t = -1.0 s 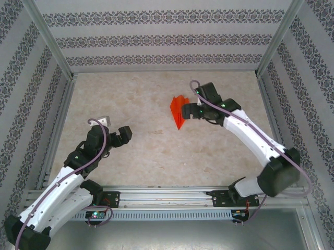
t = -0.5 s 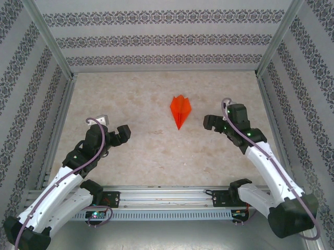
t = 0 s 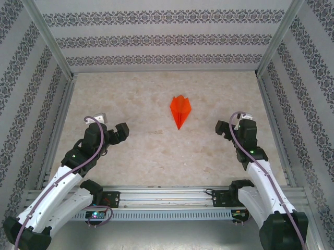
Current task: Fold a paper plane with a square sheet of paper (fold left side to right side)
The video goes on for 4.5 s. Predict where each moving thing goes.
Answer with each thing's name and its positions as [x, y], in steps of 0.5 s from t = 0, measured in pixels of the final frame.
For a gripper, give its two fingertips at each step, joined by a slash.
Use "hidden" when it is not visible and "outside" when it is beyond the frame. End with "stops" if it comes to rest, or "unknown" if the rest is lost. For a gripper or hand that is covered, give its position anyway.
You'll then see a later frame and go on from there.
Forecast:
robot's left gripper: [106, 131]/[124, 126] [105, 130]/[124, 125] [104, 129]/[123, 124] [102, 128]/[122, 124] [94, 127]/[114, 125] [92, 124]/[111, 123] [102, 118]/[120, 119] [104, 121]/[121, 123] [100, 113]/[117, 114] [100, 114]/[117, 114]
robot's right gripper: [221, 123]/[238, 128] [223, 124]/[241, 127] [221, 119]/[239, 122] [217, 118]/[234, 119] [218, 114]/[235, 115] stops

